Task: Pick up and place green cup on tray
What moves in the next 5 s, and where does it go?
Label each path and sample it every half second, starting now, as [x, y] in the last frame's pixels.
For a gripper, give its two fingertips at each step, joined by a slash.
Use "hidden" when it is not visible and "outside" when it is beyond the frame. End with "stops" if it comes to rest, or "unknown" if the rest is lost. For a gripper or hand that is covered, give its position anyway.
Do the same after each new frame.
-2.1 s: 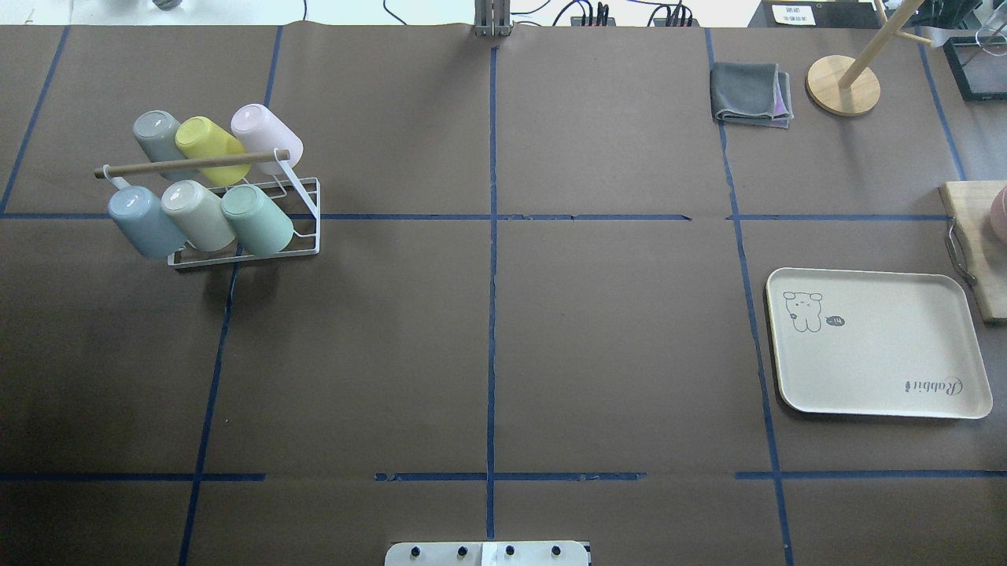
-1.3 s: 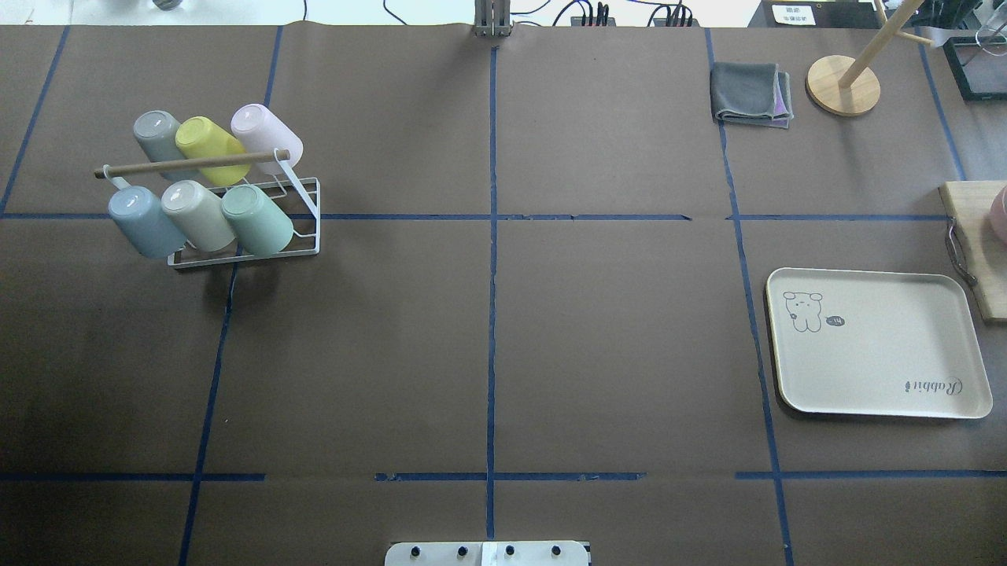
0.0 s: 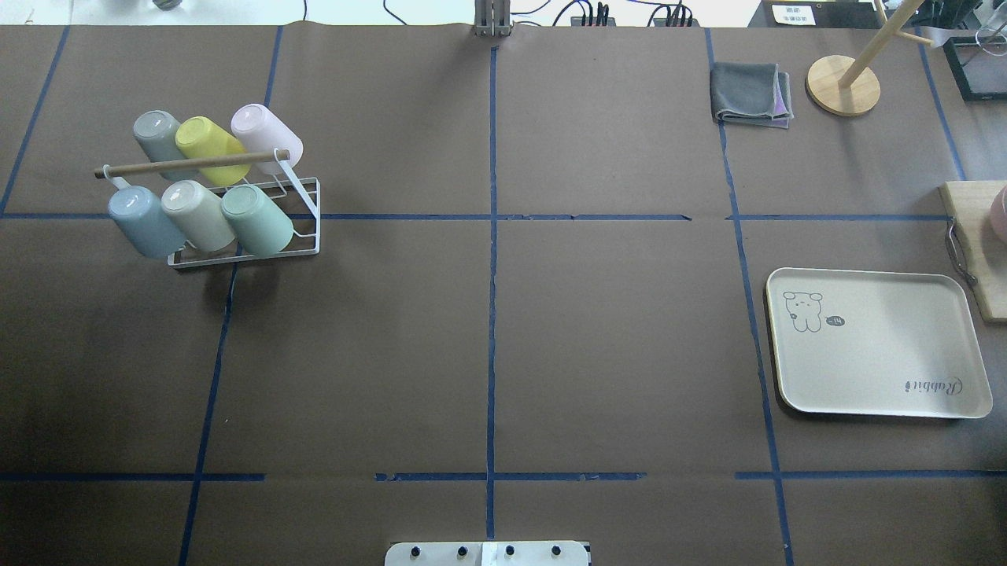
cream rabbit tray: [878, 343] [878, 343] [878, 343] [878, 343] [878, 343] [878, 346] [879, 355] [866, 353] [849, 347] [804, 329] [639, 252]
robot's right gripper: [1005, 259]/outside [969, 299]/outside [963, 321]/outside [954, 338]/[994, 336] [956, 346]/[980, 345] [959, 349]/[977, 347] [965, 348]/[969, 348] [950, 341]/[953, 341] [928, 330]/[931, 330] [875, 295]/[877, 296] [743, 261]/[745, 262]

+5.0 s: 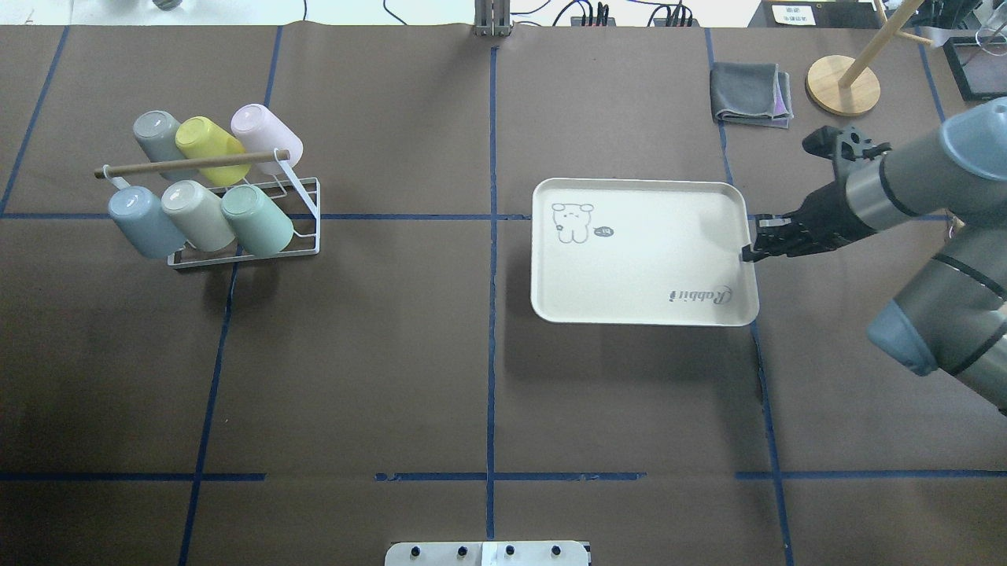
cream rabbit tray: [644, 252] [554, 267] [497, 299] [494, 308] [491, 324] [494, 325] stops
robot's right gripper: [748, 262]/[750, 263] [636, 272]/[639, 272] [592, 301]/[595, 301] [583, 319]/[585, 319] [584, 325]/[587, 325] [587, 326]/[590, 326] [591, 323]/[593, 323] [592, 324]/[596, 324] [582, 318]/[612, 319] [618, 274]/[675, 271] [755, 196]/[814, 178]

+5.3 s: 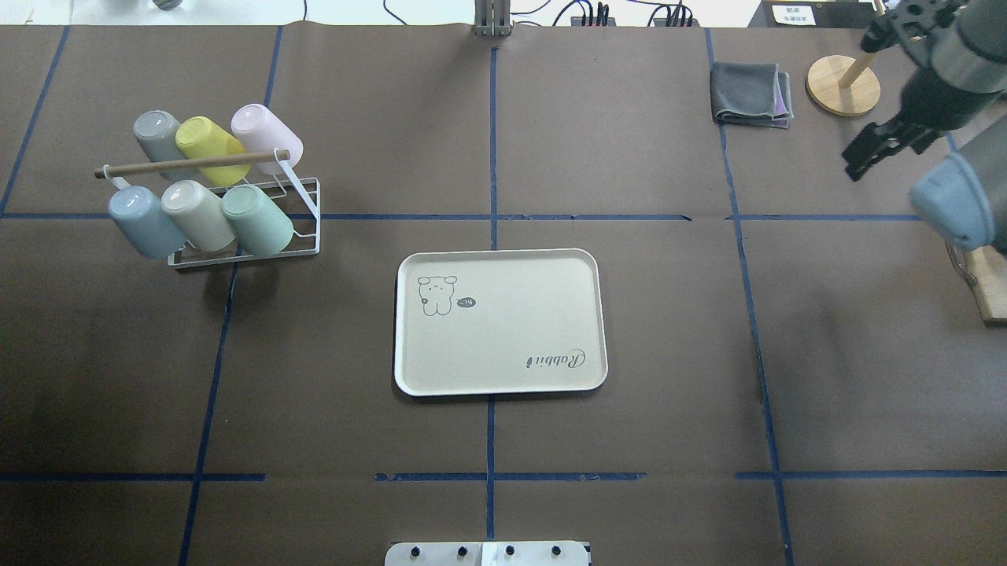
robot's left gripper: outside outside outside outside [53, 64]/[91, 113] [147, 70]/[177, 129] [186, 95]/[207, 163] [202, 121]/[204, 195] [220, 135]/[205, 206] [250, 164]/[219, 227] [260, 181]/[226, 240]
robot's right gripper: [861, 177]/[918, 150] outside outside outside outside outside outside outside stops

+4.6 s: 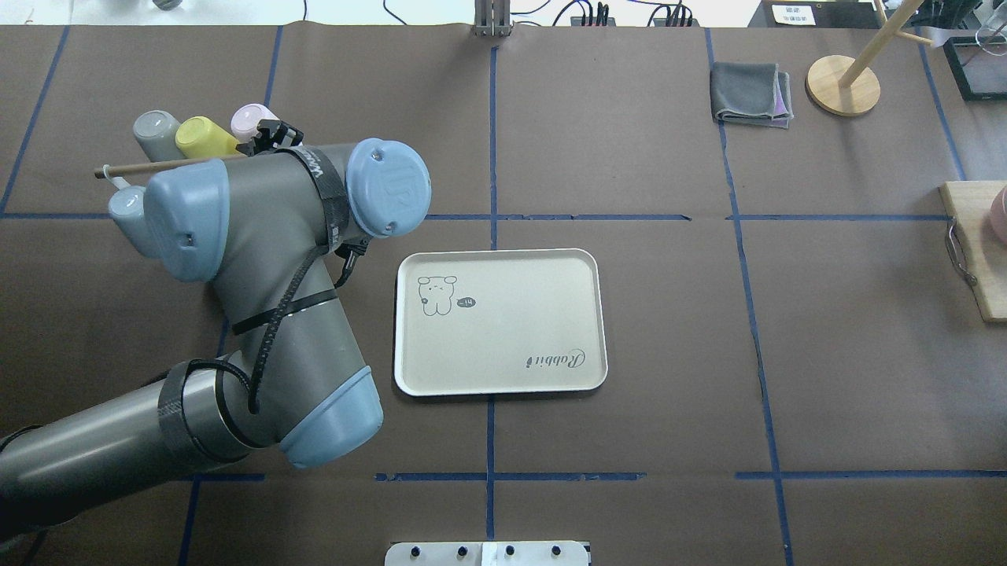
green cup: hidden hidden [258, 220] [258, 220] [258, 220] [254, 220] [252, 218] [247, 211] [237, 196] [221, 172] [198, 142]
robot's left gripper: [251, 166]/[220, 229] [260, 182]/[226, 241] [268, 189]/[235, 246] [283, 194]/[253, 248] [278, 199]/[248, 252] [268, 206]/[239, 257] [270, 205]/[242, 255] [264, 202]/[243, 242] [260, 189]/[241, 228] [251, 171]/[230, 213] [235, 138]/[217, 186]

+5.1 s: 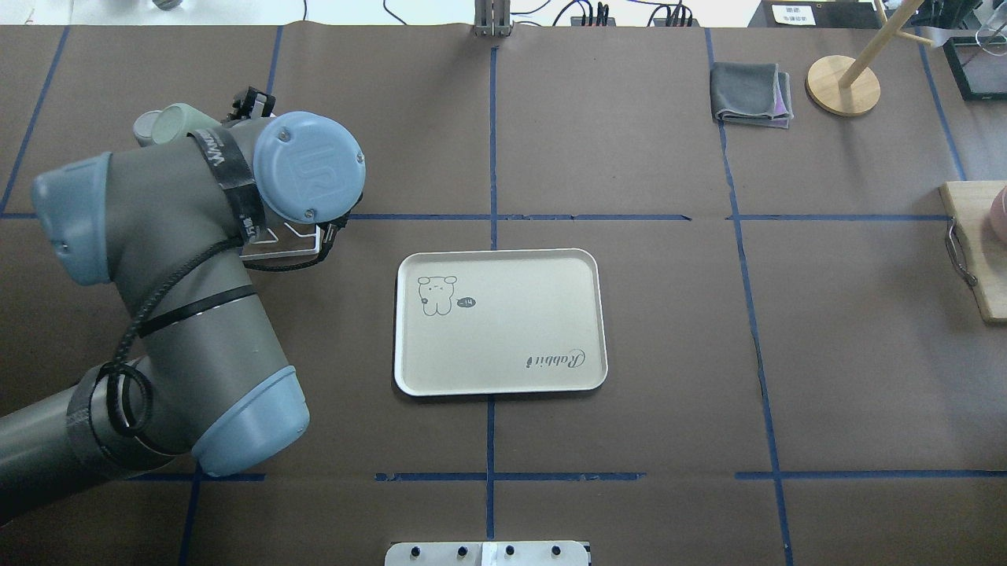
green cup: [192, 135] hidden hidden [352, 164] [387, 183] [411, 192] [449, 221] [475, 236] [481, 241] [477, 244] [474, 247]
robot's left gripper: [232, 132]/[215, 182] [261, 127]/[256, 182] [305, 137]/[318, 190] [341, 135]/[369, 183] [379, 160]/[415, 197] [420, 176]/[456, 205] [443, 198]/[481, 224] [462, 217]/[502, 240] [465, 215]/[505, 234] [452, 215]/[493, 233] [454, 226]/[492, 244]

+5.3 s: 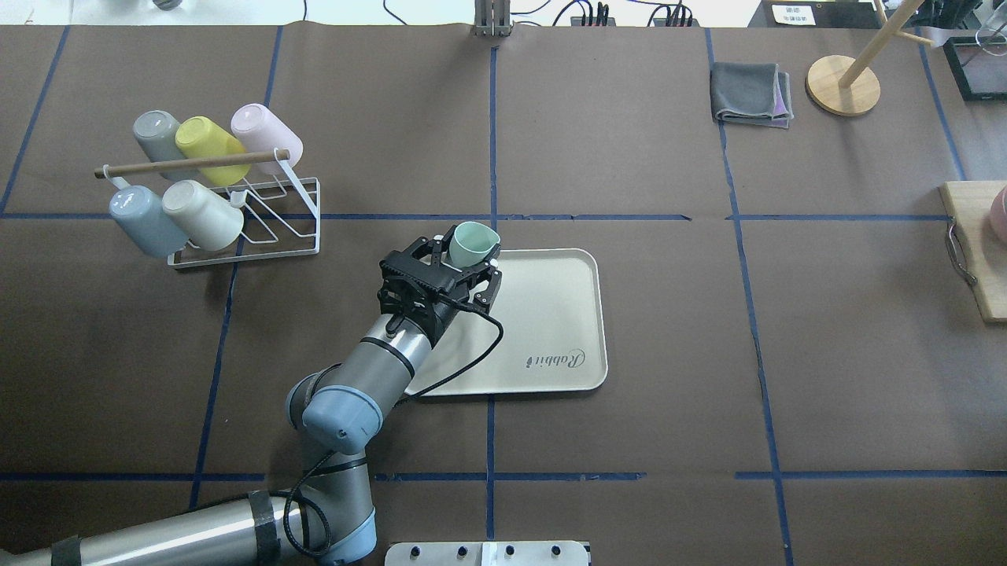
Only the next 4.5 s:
green cup: [472, 248] [497, 253] [509, 257] [503, 258] [486, 264] [479, 278] stops
robot's left gripper: [461, 230]/[498, 247] [484, 235]/[521, 252] [500, 239]/[536, 257] [496, 238]/[536, 260] [466, 242]/[510, 274] [452, 244]/[498, 280] [460, 225]/[509, 262] [448, 188]/[496, 226] [437, 166]/[486, 207] [369, 144]/[417, 189]

